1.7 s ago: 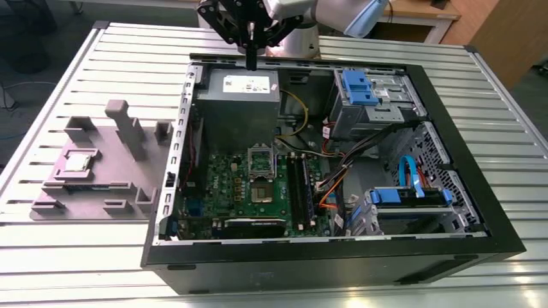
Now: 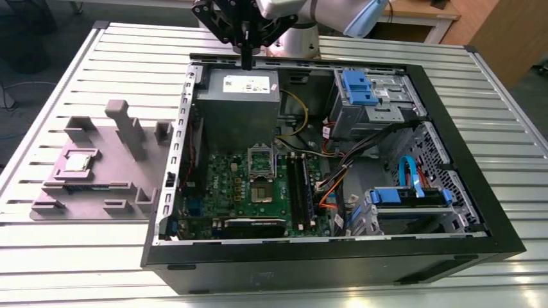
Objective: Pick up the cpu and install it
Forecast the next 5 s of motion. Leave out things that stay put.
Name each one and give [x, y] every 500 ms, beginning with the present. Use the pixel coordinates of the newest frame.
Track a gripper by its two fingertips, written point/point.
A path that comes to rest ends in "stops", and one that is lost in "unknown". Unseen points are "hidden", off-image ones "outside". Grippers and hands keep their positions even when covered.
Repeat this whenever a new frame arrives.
gripper: [249, 70]/[248, 70] [248, 70]/[247, 70] [247, 70]/[246, 70] [245, 70]/[245, 70] [244, 70]/[244, 70] [244, 70]/[243, 70] [242, 70]/[242, 70] [241, 70]/[240, 70] [236, 69]/[236, 69] stops

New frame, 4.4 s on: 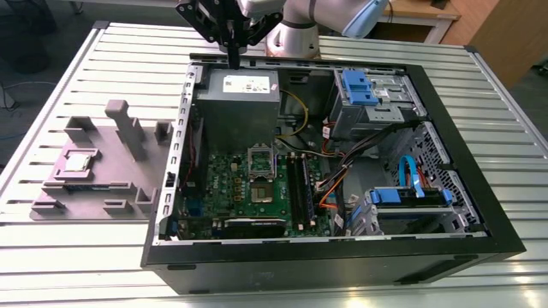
gripper: [236, 69]/[236, 69] [235, 69]/[235, 69] [232, 69]/[231, 69] [228, 69]/[227, 69] [227, 69]/[227, 69] [227, 69]/[227, 69] [225, 69]/[225, 69] [221, 69]/[220, 69] [215, 69]/[215, 69] [211, 69]/[211, 69] [209, 69]/[208, 69]

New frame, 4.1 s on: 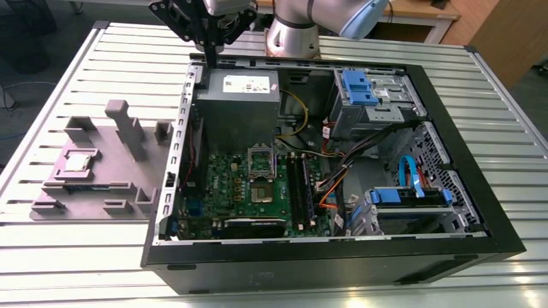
gripper: [214, 69]/[214, 69] [210, 69]/[210, 69] [209, 69]/[208, 69] [208, 69]/[208, 69] [207, 69]/[207, 69] [205, 69]/[205, 69] [202, 69]/[202, 69] [198, 69]/[198, 69] [194, 69]/[193, 68] [190, 68]/[189, 68] [185, 68]/[185, 68]

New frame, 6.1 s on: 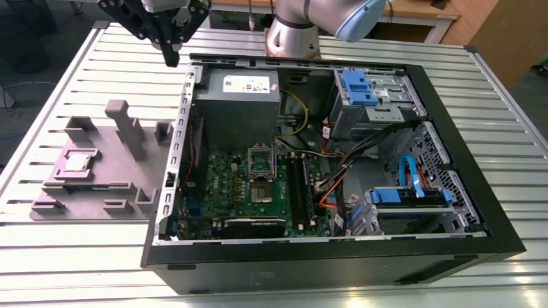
gripper: [175, 68]/[175, 68] [171, 68]/[170, 68] [165, 68]/[165, 68] [160, 68]/[160, 68] [158, 68]/[158, 68] [157, 68]/[157, 68] [156, 68]/[155, 68] [154, 68]/[154, 68] stops

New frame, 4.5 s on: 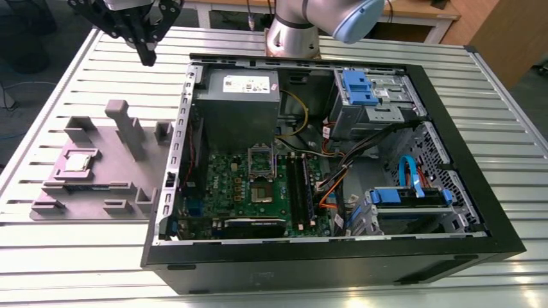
gripper: [152, 68]/[151, 68] [150, 68]/[150, 68] [149, 68]/[149, 68] [148, 68]/[147, 68] [146, 68]/[145, 68] [143, 68]/[142, 68] [141, 68]/[140, 68] [140, 68]/[140, 68] [140, 68]/[140, 68] [138, 68]/[138, 68] [131, 68]/[131, 68]

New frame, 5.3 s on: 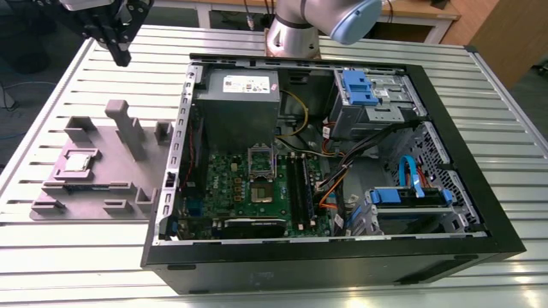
gripper: [127, 69]/[126, 69] [117, 70]/[117, 70] [106, 71]/[106, 71] [96, 72]/[95, 72] [88, 74]/[87, 74] [80, 75]/[79, 75] [72, 76]/[71, 76] [63, 78]/[62, 78] [56, 81]/[55, 81] [50, 84]/[50, 84] [47, 87]/[46, 87]

